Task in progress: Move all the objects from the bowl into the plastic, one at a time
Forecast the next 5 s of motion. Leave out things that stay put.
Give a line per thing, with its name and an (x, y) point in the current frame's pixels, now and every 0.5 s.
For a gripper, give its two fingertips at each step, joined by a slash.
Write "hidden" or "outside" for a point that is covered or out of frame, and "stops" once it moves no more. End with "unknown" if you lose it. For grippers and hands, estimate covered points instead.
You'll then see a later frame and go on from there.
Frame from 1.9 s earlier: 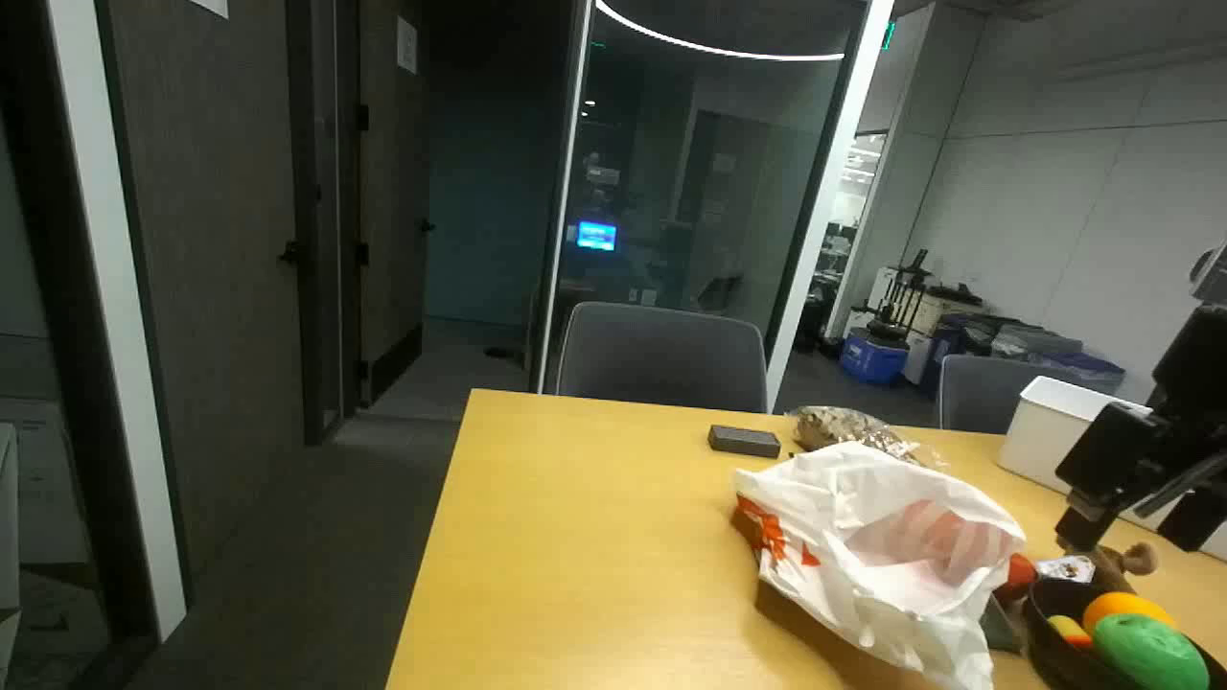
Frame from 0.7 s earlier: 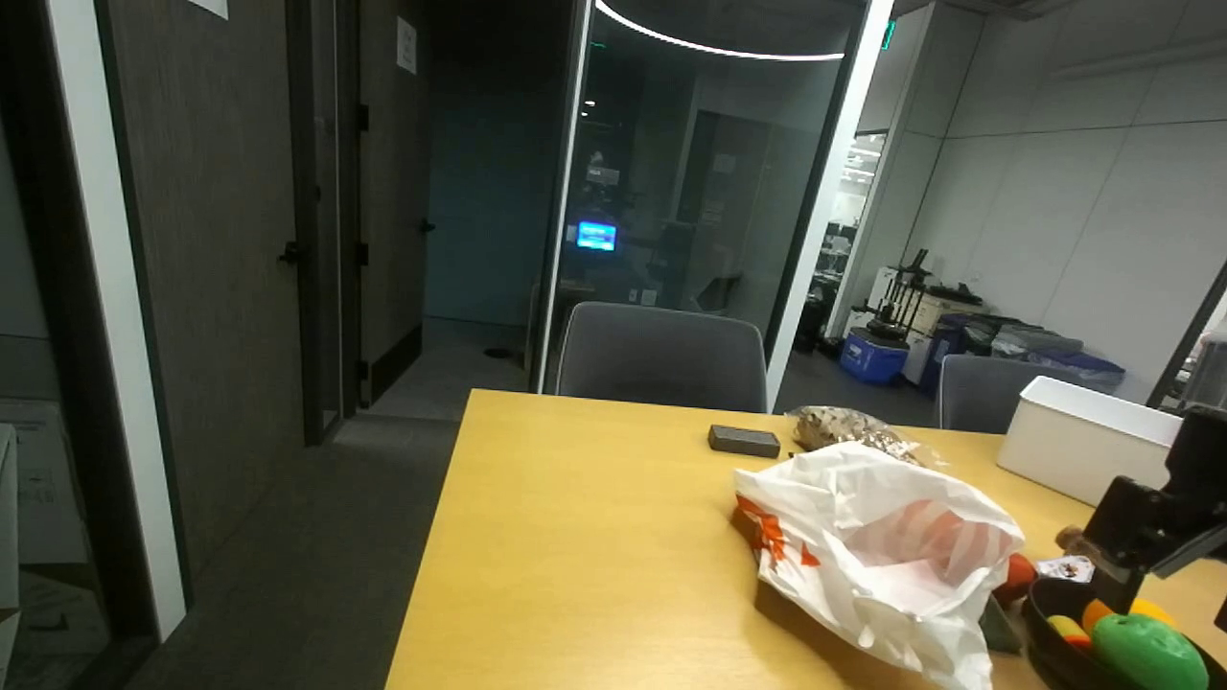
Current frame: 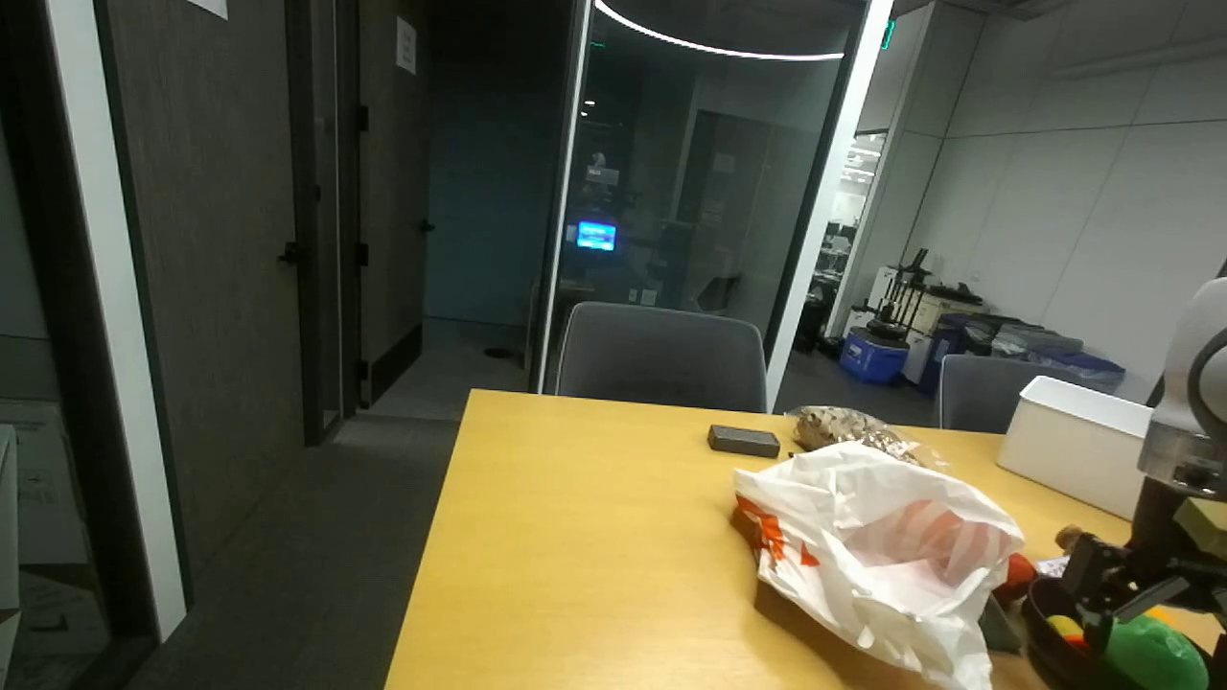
green toy fruit: (1150, 654) (1151, 654) (1154, 655) (1161, 643) (1164, 637) (1157, 634) (1153, 631) (1149, 628) (1100, 603) (1013, 560) (926, 516)
gripper: (1214, 675)/(1096, 648) outside/(1105, 644) (1224, 688)/(1096, 658) (1197, 670)/(1111, 647) (1172, 664)/(1132, 653) (1218, 652)/(1107, 623) (1224, 648)/(1103, 616) (1193, 652)/(1097, 626) (1183, 609)/(1090, 584) (1137, 490)/(1051, 470) (973, 493)/(905, 479)

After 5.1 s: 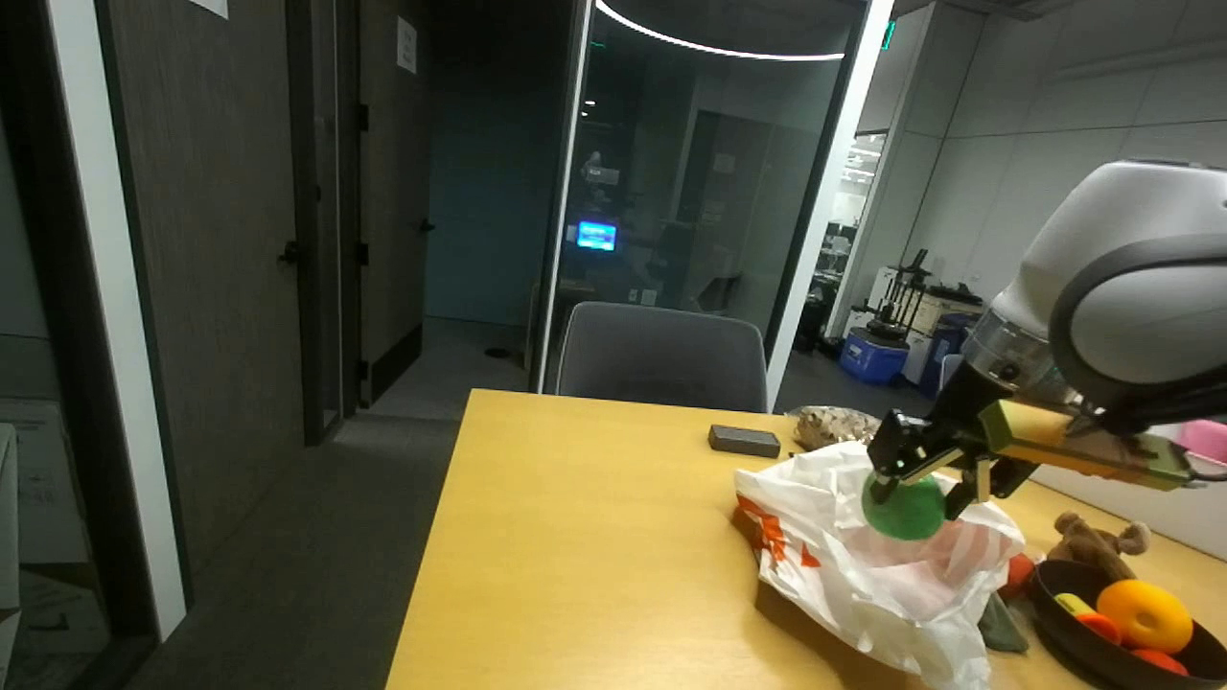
green toy fruit: (903, 504) (903, 521) (902, 538) (896, 553) (892, 544) stops
gripper: (942, 510)/(879, 497) (911, 547)/(858, 542) (935, 531)/(880, 533) (944, 531)/(875, 533) (950, 515)/(885, 499) (1105, 527)/(1019, 495) (1201, 608)/(1086, 569) (1219, 649)/(1103, 600) (1218, 644)/(1111, 596) (1172, 632)/(1081, 584) (1170, 628)/(1080, 581)

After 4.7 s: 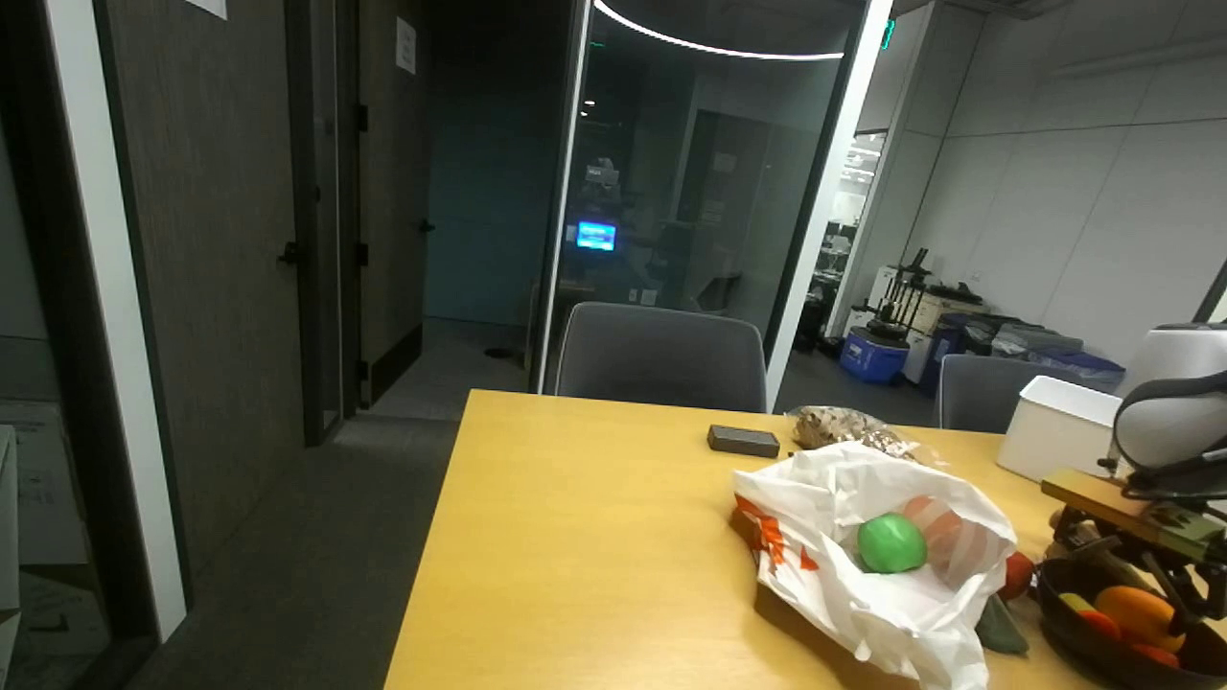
orange toy fruit: (1141, 619) (1143, 623) (1146, 627) (1149, 628) (1159, 586) (1101, 517) (1018, 437) (896, 482) (891, 531) (873, 552) (868, 554)
gripper: (1171, 631)/(1080, 583) (1173, 632)/(1081, 585) (1197, 648)/(1101, 604) (1192, 654)/(1112, 616) (1196, 624)/(1115, 587) (1212, 518)/(1119, 483) (1059, 453)/(977, 425) (923, 491)/(858, 468) (908, 548)/(848, 536) (936, 540)/(867, 529) (972, 487)/(910, 454)

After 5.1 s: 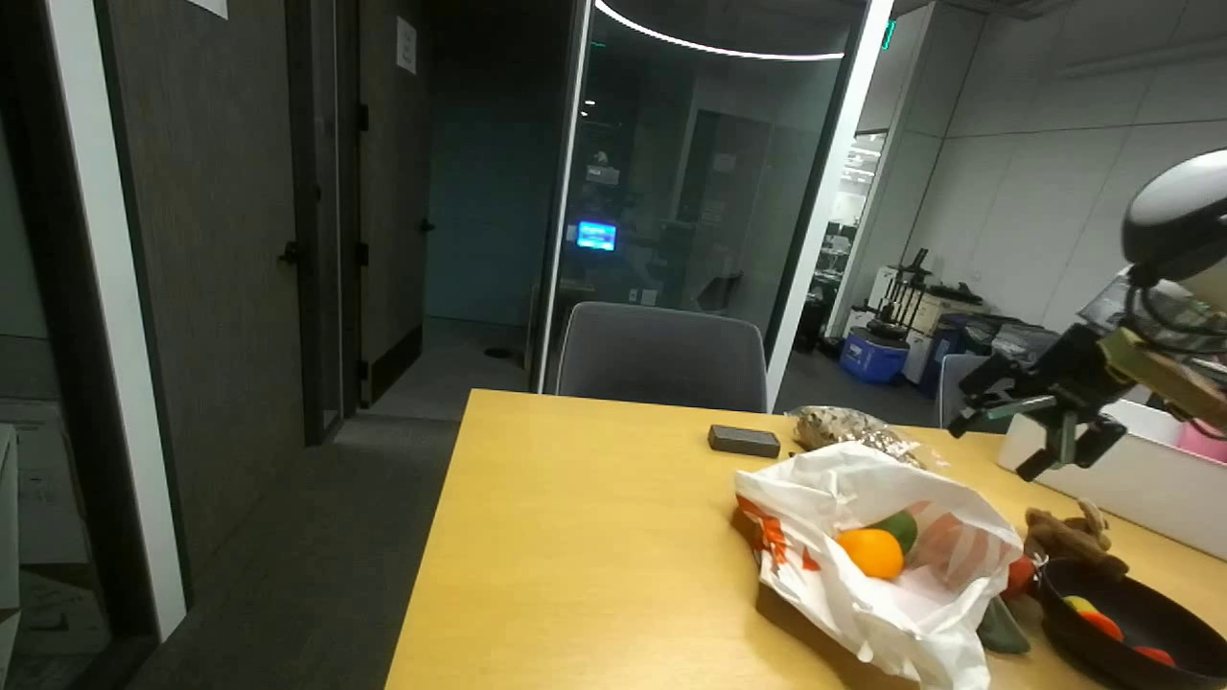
red and yellow toy food: (1093, 619) (1093, 619) (1093, 619) (1093, 619) (1093, 620) (1093, 621) (1109, 599) (1084, 523) (1013, 482) (941, 527) (950, 566)
gripper: (1018, 477)/(954, 439) (1172, 536)/(1083, 489) (1180, 605)/(1082, 556) (1160, 637)/(1064, 589) (1143, 644)/(1051, 600) (1115, 648)/(1054, 619) (1118, 627)/(1077, 607) (1132, 523)/(1090, 505) (993, 463)/(957, 450) (920, 536)/(888, 529) (957, 551)/(924, 548)

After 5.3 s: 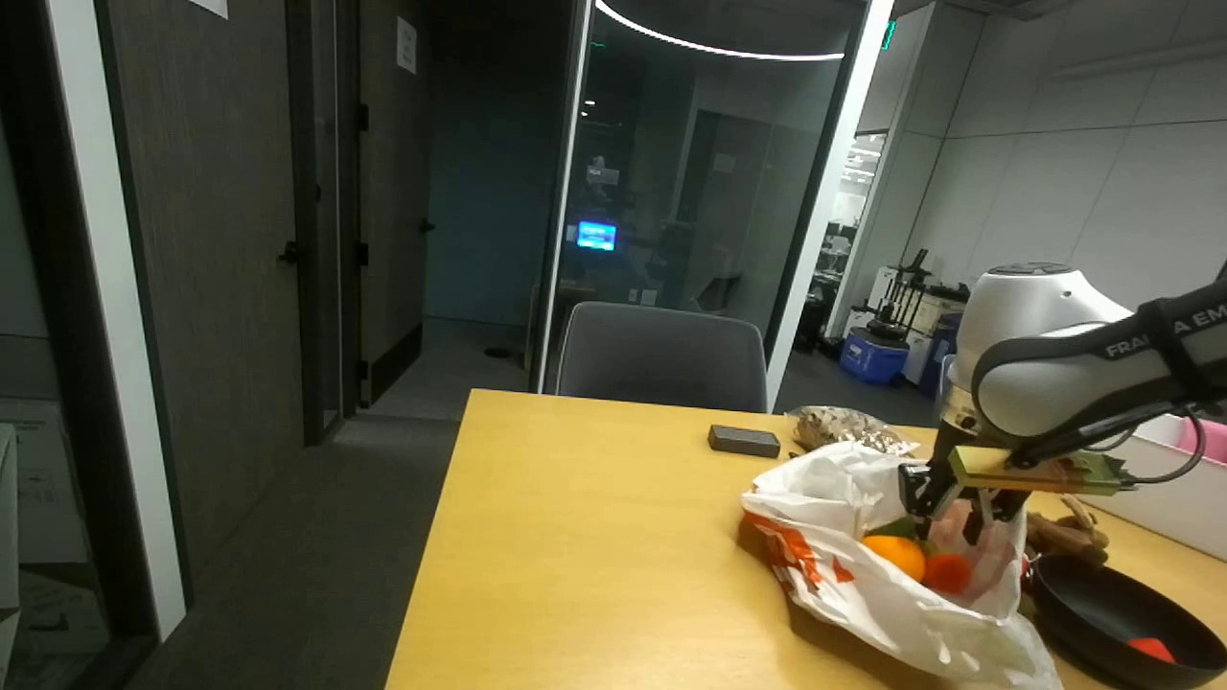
red toy strawberry: (1147, 655) (1147, 655) (1147, 655) (1147, 655) (1147, 655) (1147, 655) (1134, 647) (1116, 628) (1104, 566) (1069, 503) (1021, 521)
gripper: (965, 538)/(922, 535) (975, 510)/(908, 486) (1110, 499)/(1034, 456) (1195, 582)/(1094, 535) (1180, 627)/(1078, 579) (1175, 654)/(1074, 609) (1159, 668)/(1070, 628) (1134, 648)/(1084, 626) (1129, 588)/(1080, 568) (1062, 484)/(1018, 470) (971, 524)/(931, 516)

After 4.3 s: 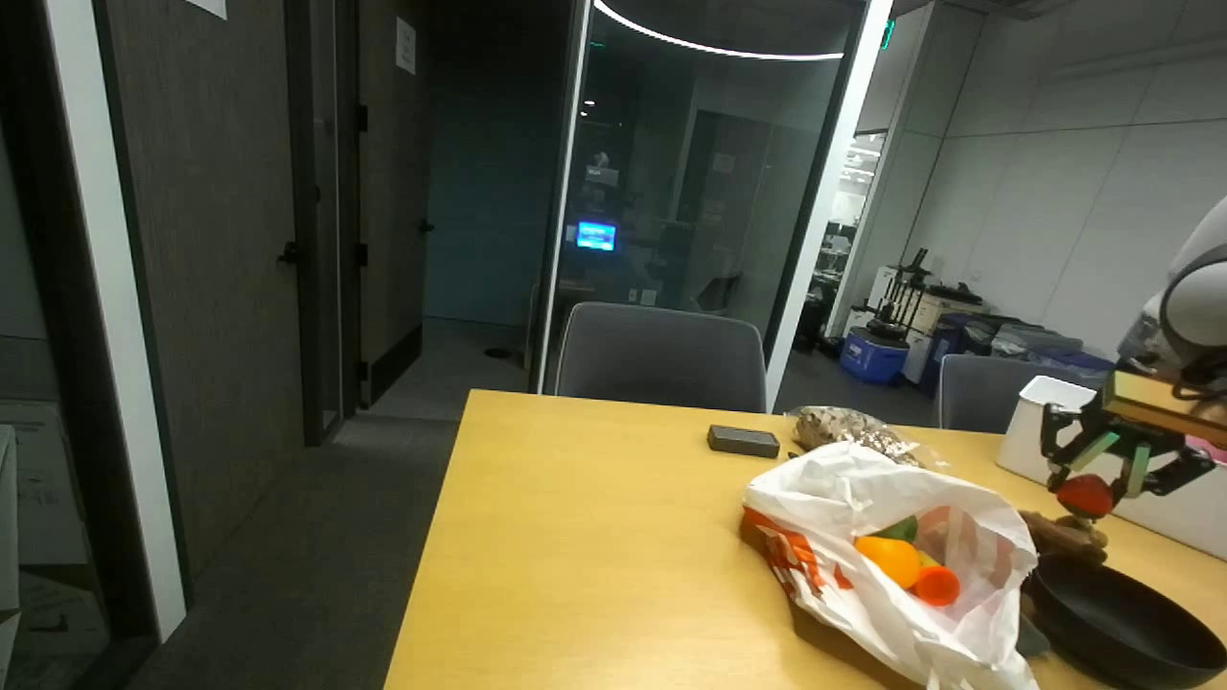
red toy strawberry: (1085, 496) (1037, 515) (989, 533) (944, 545) (917, 538) stops
gripper: (1101, 507)/(1055, 491) (978, 502)/(938, 492) (983, 553)/(943, 547) (961, 552)/(916, 543) (954, 529)/(885, 507) (896, 489)/(836, 463) (873, 510)/(811, 494) (865, 519)/(801, 501) (858, 520)/(812, 506) (835, 517)/(827, 514) (826, 517)/(825, 517)

